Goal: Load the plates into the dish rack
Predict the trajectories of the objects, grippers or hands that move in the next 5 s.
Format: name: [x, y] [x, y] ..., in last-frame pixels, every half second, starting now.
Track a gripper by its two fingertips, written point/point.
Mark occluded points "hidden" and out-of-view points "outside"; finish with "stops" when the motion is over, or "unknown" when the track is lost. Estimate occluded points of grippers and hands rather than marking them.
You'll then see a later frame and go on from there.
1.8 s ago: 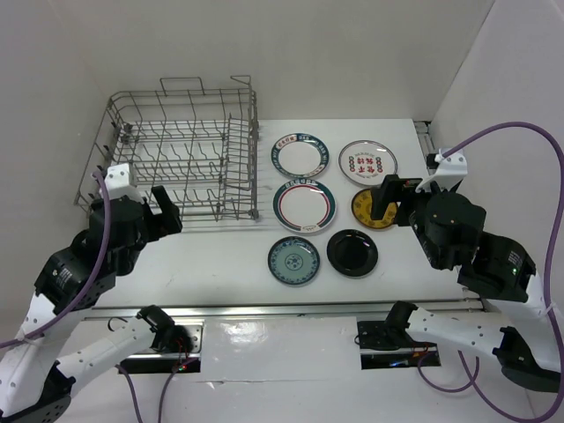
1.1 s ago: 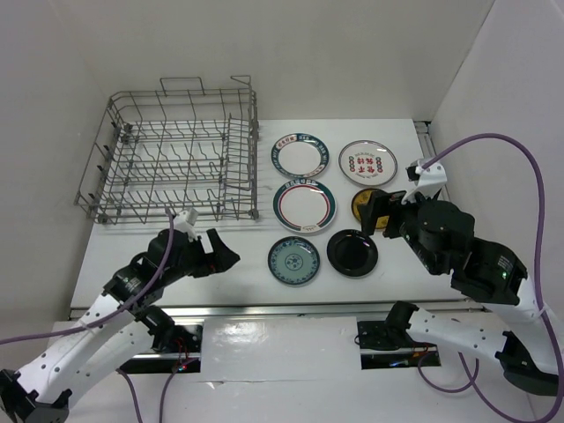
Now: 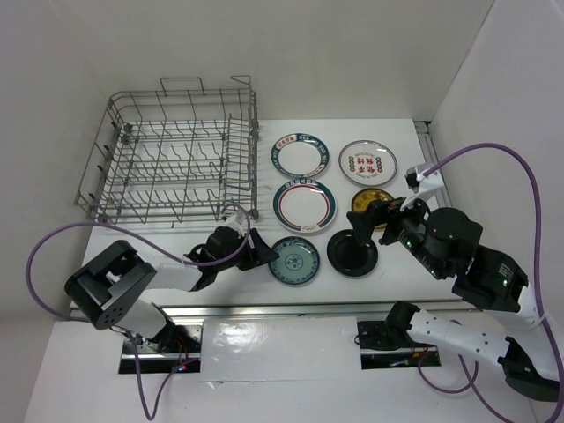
small blue-green patterned plate: [293, 261] [294, 263] [286, 255] [247, 218] [199, 172] [186, 156] [182, 150] hidden hidden hidden hidden
robot's left gripper: [264, 260]/[278, 255] [274, 262]/[275, 261] [261, 260]/[261, 260] [229, 218]/[230, 218] [176, 179]/[176, 179] [141, 152]/[141, 152] [160, 147]/[160, 147] [168, 151]/[168, 151] [177, 156]/[177, 156] [185, 162]/[186, 162] [187, 165]/[189, 165]
robot's right gripper: [347, 212]/[382, 201] [347, 212]/[381, 201] [346, 213]/[380, 202] [344, 213]/[379, 203] [337, 212]/[371, 201] [321, 226]/[352, 212] [315, 228]/[346, 214] [312, 230]/[342, 216] stops

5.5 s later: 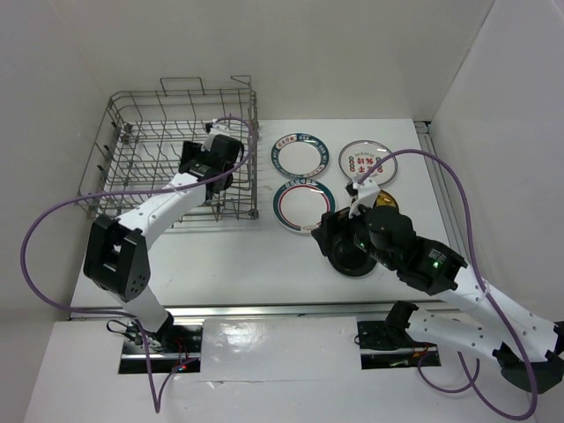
small black plate: [352, 253] [352, 253] [352, 253] [352, 253] [352, 253] [352, 253] [350, 250] [343, 250] [328, 228] [299, 221] [281, 220]
robot's left gripper: [181, 169]/[208, 173] [176, 140]/[214, 139] [184, 180]/[217, 187] [196, 189]/[226, 198] [197, 190]/[227, 199] [196, 190]/[226, 200] [194, 190]/[224, 200] [197, 190]/[227, 200] [210, 193]/[238, 205] [230, 198]/[254, 211] [240, 204]/[261, 217]
robot's right gripper: [313, 230]/[343, 217] [342, 221]/[376, 222] [348, 243]/[373, 261] [361, 255]/[379, 279] [366, 262]/[379, 282] [368, 261]/[375, 274] [367, 267]/[368, 269] [361, 265]/[361, 266] [358, 241]/[359, 242] [324, 218]/[325, 217] [309, 214]/[310, 214]

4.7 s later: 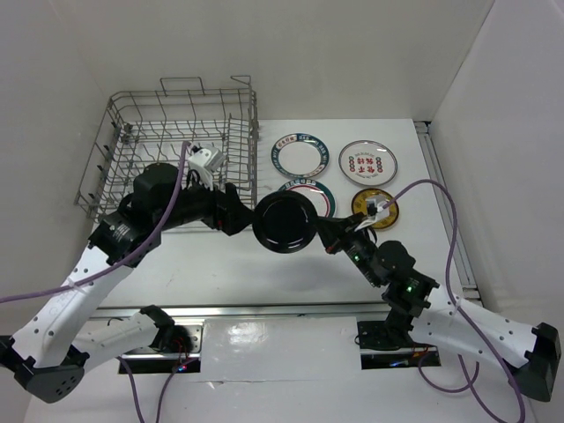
small black plate: [285, 221] [279, 220] [271, 213] [164, 148] [141, 139] [159, 156] [173, 164] [179, 170] [183, 176] [183, 180] [183, 181]
robot's left gripper: [236, 202]/[258, 215] [245, 207]/[257, 215] [248, 209]/[248, 209] [130, 148]/[130, 148] [115, 142]/[116, 142] [142, 161]/[143, 161] [154, 168]/[154, 168] [153, 168]/[154, 168] [159, 173]/[160, 173] [159, 180]/[173, 177] [149, 178]/[181, 170]
robot's right gripper: [313, 217]/[314, 216] [307, 214]/[308, 213] [292, 216]/[313, 205] [293, 215]/[316, 207] [288, 222]/[312, 212] [292, 221]/[317, 212] [294, 222]/[318, 213] [296, 222]/[321, 213] [298, 220]/[322, 212] [299, 222]/[323, 214] [333, 200]/[358, 210]

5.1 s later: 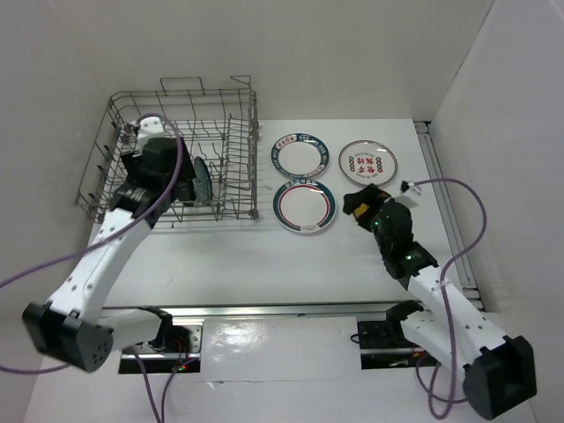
small yellow patterned plate: [375, 209] [375, 209] [375, 209] [374, 209] [371, 204] [365, 187] [274, 198] [262, 190] [257, 183] [174, 142] [119, 147]
robot's left gripper: [149, 173]/[182, 164] [185, 158]/[215, 161] [192, 159]/[221, 166] [190, 159]/[219, 165] [189, 158]/[218, 165] [202, 162]/[229, 170] [223, 169]/[245, 178] [229, 172]/[247, 180] [239, 177]/[239, 177] [127, 140]/[128, 139] [108, 155]/[109, 155]
robot's right gripper: [347, 196]/[370, 210] [380, 217]/[392, 240] [382, 223]/[390, 242] [385, 223]/[388, 231] [387, 229]/[387, 230] [384, 207]/[384, 208] [299, 193]/[300, 193] [289, 186]/[290, 186] [284, 178]/[290, 175] [282, 184]/[303, 174] [288, 203]/[309, 192]

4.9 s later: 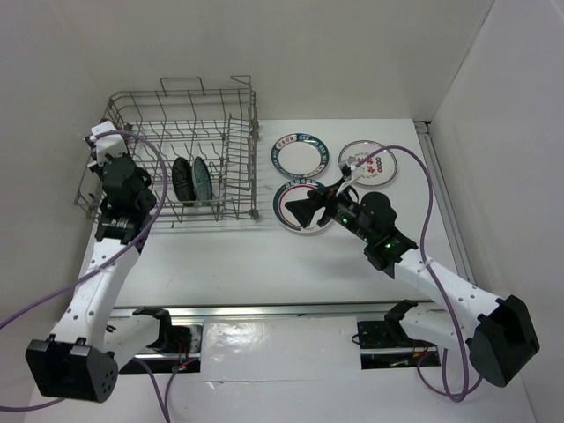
small yellow patterned plate: [115, 147] [140, 145] [149, 155] [157, 162] [152, 158] [153, 165] [164, 180] stops
robot's left gripper: [105, 157]/[105, 157] [125, 153]/[125, 152] [132, 167]/[133, 167] [148, 171]/[148, 171] [135, 165]/[136, 165] [141, 175]/[141, 175] [150, 180]/[151, 180] [139, 182]/[156, 177] [109, 132]/[145, 119] [168, 132]/[199, 135] [172, 133]/[203, 138]
robot's right gripper: [287, 202]/[307, 192] [286, 206]/[307, 195] [287, 207]/[306, 195] [287, 209]/[307, 196] [287, 210]/[306, 197] [288, 211]/[307, 198] [288, 214]/[307, 201] [289, 213]/[307, 200] [324, 198]/[347, 206] [326, 212]/[344, 221] [330, 207]/[333, 209]

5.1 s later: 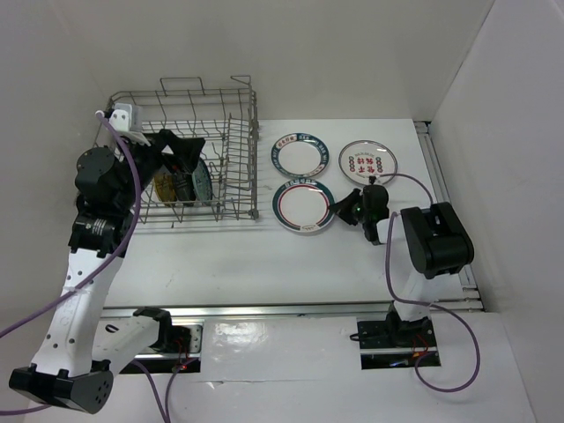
white plate with green rim and red ring: [303, 206] [320, 204] [314, 161] [277, 164] [266, 165] [189, 85] [141, 68] [136, 96] [149, 109] [162, 123] [164, 125]
robot's left gripper: [172, 133]/[203, 138] [174, 134]/[204, 138] [211, 141]/[232, 149] [233, 153]/[246, 160] [238, 154]/[238, 154] [167, 100]/[167, 100] [123, 87]/[123, 87] [115, 98]/[115, 98] [133, 114]/[133, 114] [143, 124]/[143, 124] [143, 125]/[144, 125]
robot's right gripper: [332, 208]/[332, 208] [350, 207]/[350, 207] [342, 165]/[342, 165] [306, 160]/[306, 160] [298, 154]/[303, 154] [304, 159]/[324, 157] [313, 183]/[335, 178] [305, 197]/[325, 189] stops

